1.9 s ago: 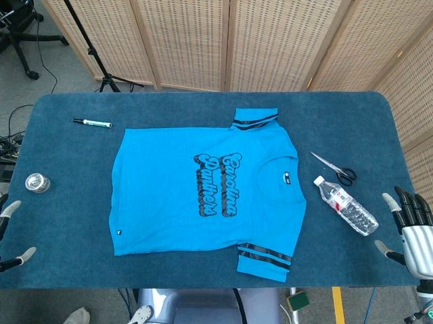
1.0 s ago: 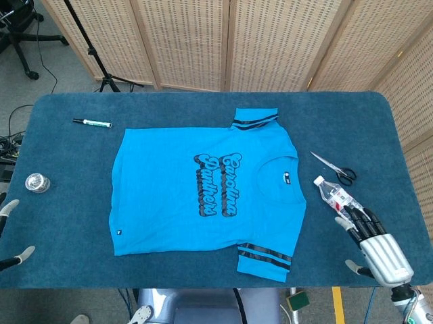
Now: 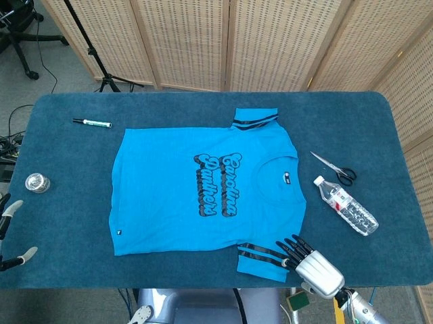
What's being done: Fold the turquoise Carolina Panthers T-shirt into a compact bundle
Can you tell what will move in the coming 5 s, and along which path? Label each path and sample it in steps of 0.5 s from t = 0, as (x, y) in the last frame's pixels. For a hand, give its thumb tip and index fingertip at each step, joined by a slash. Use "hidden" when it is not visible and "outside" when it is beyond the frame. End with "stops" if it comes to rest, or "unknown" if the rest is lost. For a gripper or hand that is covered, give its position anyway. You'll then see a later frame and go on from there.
left robot hand: (37, 248)/(22, 201) (37, 248)/(23, 201) (37, 247)/(22, 200) (37, 247)/(22, 200) (36, 247)/(22, 200) (36, 247)/(22, 200) (35, 247)/(21, 200) (35, 246)/(20, 200) (40, 247)/(28, 201) (65, 254)/(63, 209) (85, 260)/(89, 220)
right robot hand: (302, 284)/(283, 265) (293, 284)/(274, 265) (288, 281)/(271, 265) (286, 279)/(267, 262) (282, 279)/(264, 261) (277, 276)/(263, 261) (272, 270)/(261, 261) (269, 269)/(263, 265) (268, 266)/(264, 264) (273, 263)/(270, 261) (281, 262)/(278, 260)

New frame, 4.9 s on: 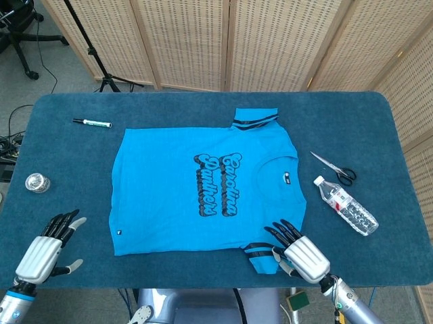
turquoise Carolina Panthers T-shirt: (211, 190) (211, 190) (211, 190) (211, 190) (211, 190) (211, 190) (211, 191) (211, 194) (210, 203) (209, 215) (208, 226)
left robot hand: (82, 261)/(86, 219) (98, 260)/(103, 225) (110, 258)/(116, 230) (118, 257)/(125, 232) (122, 254)/(129, 235) (121, 251)/(128, 237) (119, 250)/(125, 241) (117, 252)/(122, 247) (114, 261)/(120, 256) (113, 275)/(119, 271) (112, 290)/(119, 285)
right robot hand: (281, 263)/(278, 261) (281, 261)/(279, 259) (282, 260)/(279, 258) (282, 259)/(279, 257) (283, 259)/(280, 257) (283, 259)/(280, 257) (283, 260)/(280, 258) (284, 268)/(281, 266) (287, 286)/(283, 283) (286, 302)/(283, 300) (288, 316)/(285, 314)

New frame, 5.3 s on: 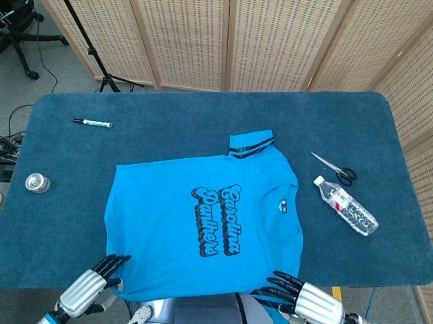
turquoise Carolina Panthers T-shirt: (208, 229) (207, 234) (207, 237) (207, 232) (208, 217) (208, 202) (208, 197) (209, 192) (210, 189) stops
left robot hand: (114, 296)/(120, 291) (113, 300)/(119, 296) (113, 304)/(120, 300) (111, 286)/(118, 282) (108, 252)/(114, 247) (110, 220)/(115, 215) (116, 199)/(121, 193) (123, 184)/(126, 179) (125, 175)/(129, 170) (130, 178)/(131, 153) (128, 178)/(126, 146)
right robot hand: (290, 320)/(287, 317) (290, 323)/(287, 322) (290, 323)/(287, 323) (288, 306)/(284, 304) (283, 260)/(280, 257) (280, 216)/(277, 213) (274, 185)/(271, 182) (271, 162)/(269, 159) (277, 143)/(274, 140) (280, 144)/(278, 141) (282, 143)/(280, 138)

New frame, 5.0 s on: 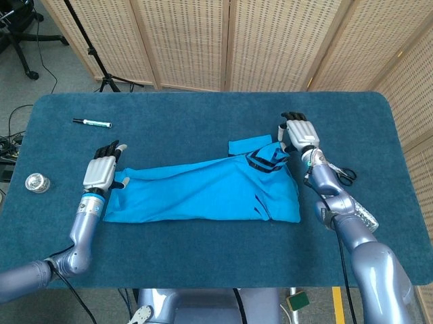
left robot hand: (128, 178)/(126, 146) (125, 178)/(125, 145) (128, 178)/(131, 145) (119, 190)/(128, 158) (104, 220)/(113, 187) (102, 228)/(112, 197) (105, 229)/(115, 200) (109, 228)/(119, 203) (113, 226)/(122, 206) (112, 223)/(119, 212) (109, 218)/(113, 212)
right robot hand: (281, 143)/(279, 140) (285, 146)/(286, 110) (299, 161)/(297, 119) (330, 196)/(329, 148) (359, 223)/(359, 168) (362, 236)/(371, 187) stops

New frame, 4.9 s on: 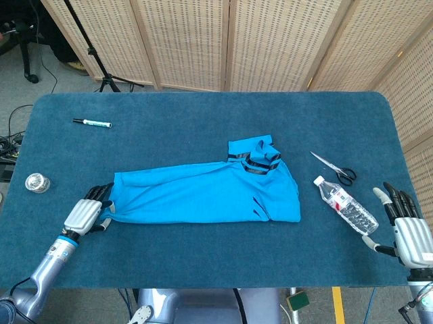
turquoise Carolina Panthers T-shirt: (209, 188) (209, 188) (180, 191) (161, 193) (137, 194) (131, 193) (145, 194) (163, 195) (169, 195) stops
left robot hand: (110, 219)/(114, 213) (107, 213)/(111, 207) (70, 207)/(75, 200) (50, 199)/(53, 193) (23, 191)/(26, 183) (22, 178)/(25, 171) (61, 168)/(66, 160) (126, 171)/(134, 163) (167, 199)/(176, 192) (189, 220)/(199, 216) (196, 228)/(221, 209)

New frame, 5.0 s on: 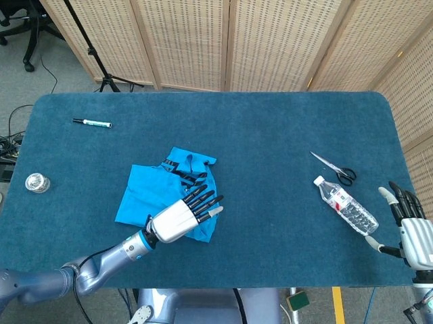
left robot hand: (196, 228)/(223, 208) (163, 214)/(186, 187) (160, 209)/(176, 188) (165, 206)/(176, 193) (168, 205)/(176, 197) (169, 202)/(173, 198) (174, 197)/(179, 193) (193, 188)/(201, 183) (203, 185)/(211, 179) (208, 191)/(231, 163) (201, 193)/(223, 165)

